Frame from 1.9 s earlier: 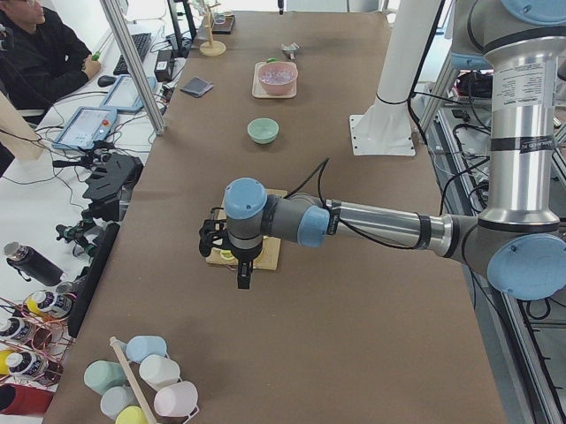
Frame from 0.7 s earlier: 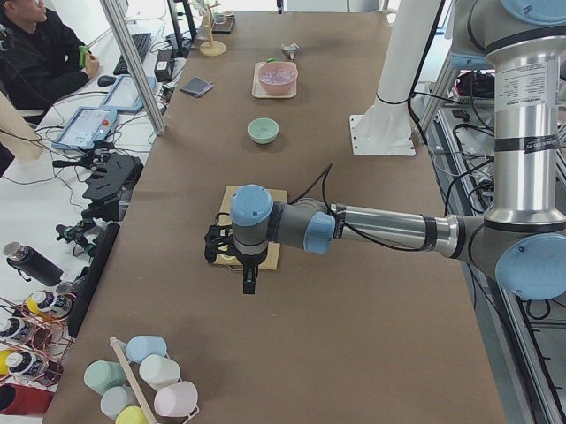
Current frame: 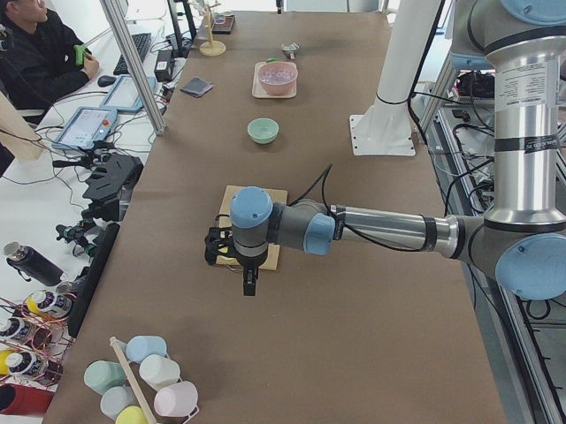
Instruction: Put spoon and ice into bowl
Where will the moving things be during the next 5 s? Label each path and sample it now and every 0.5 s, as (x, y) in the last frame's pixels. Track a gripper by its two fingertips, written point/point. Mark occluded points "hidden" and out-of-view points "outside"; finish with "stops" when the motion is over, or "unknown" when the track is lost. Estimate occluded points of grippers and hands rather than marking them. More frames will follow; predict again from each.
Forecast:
robot's left gripper: (250, 290)/(254, 259) (248, 286)/(251, 256) (234, 268)/(241, 239) (221, 234)/(223, 206) (225, 222)/(226, 198) (236, 212)/(232, 192) (249, 207)/(243, 190) (250, 210)/(244, 195) (248, 209)/(245, 201) stops
robot's right gripper: (282, 13)/(283, 5) (281, 12)/(282, 5) (275, 10)/(276, 3) (270, 10)/(270, 3) (268, 10)/(269, 4) (266, 12)/(268, 7) (262, 19)/(264, 14) stops

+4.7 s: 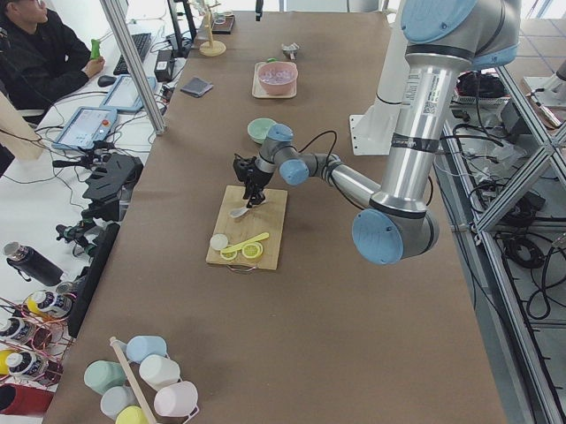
white spoon: (246, 208) (246, 208) (246, 208) (244, 203) (241, 197) (237, 185) (232, 172) (231, 168) stops
robot's left gripper: (248, 208)/(245, 200) (249, 210)/(246, 201) (249, 212)/(246, 203) (249, 210)/(247, 207) (246, 199)/(245, 196) (237, 181)/(236, 177) (236, 170)/(235, 167) stops
robot's right gripper: (260, 20)/(262, 16) (260, 22)/(262, 17) (260, 22)/(262, 17) (261, 21)/(263, 17) (260, 21)/(263, 17) (257, 32)/(259, 27) (264, 55)/(266, 49) (275, 71)/(278, 63) (279, 74)/(285, 67) (284, 79)/(291, 72) (286, 80)/(293, 72)

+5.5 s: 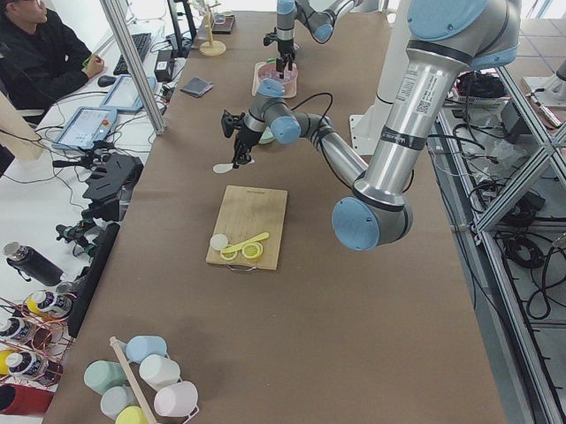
white spoon: (230, 166) (230, 166) (230, 166) (229, 166) (230, 162) (230, 154) (246, 144) (262, 134) (269, 130) (269, 130) hidden
clear ice cube: (286, 78) (286, 78) (286, 78) (286, 78) (286, 77) (285, 72) (276, 67) (267, 61) hidden hidden hidden
robot's left gripper: (235, 168)/(234, 165) (235, 168)/(234, 165) (234, 168)/(233, 165) (234, 168)/(233, 164) (235, 164)/(234, 161) (236, 154)/(235, 150) (262, 125)/(261, 122) (276, 123)/(275, 120) (270, 129)/(269, 118) (243, 156)/(246, 139) (235, 175)/(239, 157)
robot's right gripper: (282, 79)/(290, 71) (283, 82)/(291, 75) (285, 85)/(293, 79) (287, 86)/(294, 80) (289, 85)/(292, 82) (284, 74)/(287, 72) (271, 63)/(274, 61) (263, 59)/(266, 58) (265, 66)/(267, 65) (266, 93)/(267, 91) (265, 118)/(265, 115)

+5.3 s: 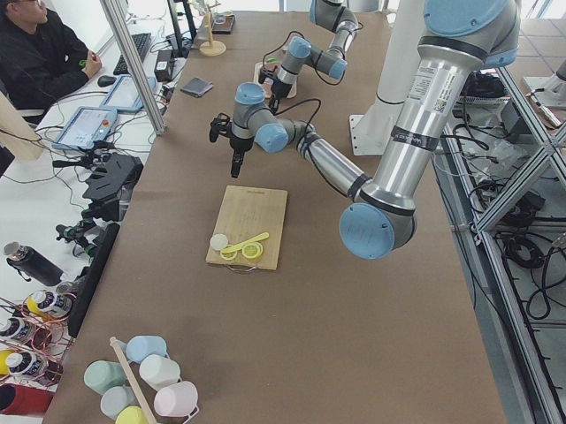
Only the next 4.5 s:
robot's left gripper: (234, 177)/(239, 159) (232, 178)/(236, 160) (227, 178)/(231, 160) (223, 191)/(226, 171) (219, 235)/(223, 211) (234, 281)/(236, 251) (247, 297)/(249, 266) (246, 297)/(249, 267) (245, 298)/(248, 267) (239, 300)/(242, 270)
robot's right gripper: (264, 121)/(264, 119) (259, 115)/(261, 108) (262, 73)/(263, 64) (271, 32)/(268, 22) (278, 12)/(275, 5) stops

